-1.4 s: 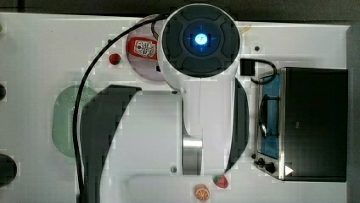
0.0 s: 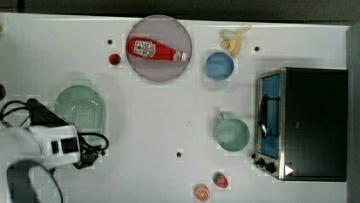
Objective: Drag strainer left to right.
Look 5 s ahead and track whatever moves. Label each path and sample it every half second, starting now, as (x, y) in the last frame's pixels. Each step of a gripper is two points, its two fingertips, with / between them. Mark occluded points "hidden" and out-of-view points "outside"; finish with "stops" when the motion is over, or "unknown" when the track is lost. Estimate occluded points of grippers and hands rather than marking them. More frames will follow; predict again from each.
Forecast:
green oval strainer: (79, 121) (79, 121) (79, 121) (80, 121) (84, 121) (106, 120) (133, 119) (155, 119) (172, 121) (189, 123) (193, 124)
robot gripper: (63, 148)/(85, 128) (65, 138)/(87, 124) (79, 126)/(100, 115) (95, 123)/(106, 121) (101, 122)/(107, 121) (124, 121)/(129, 120) (150, 120)/(156, 119) (172, 121)/(178, 120) (190, 122)/(195, 122) (206, 123)/(212, 123) (203, 125)/(222, 122)

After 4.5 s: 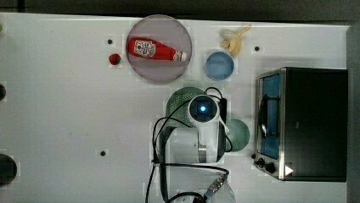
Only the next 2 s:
robot gripper: (206, 123)/(212, 123) (203, 125)/(221, 122) (206, 133)/(230, 125) (213, 144)/(238, 129) (217, 151)/(244, 132)

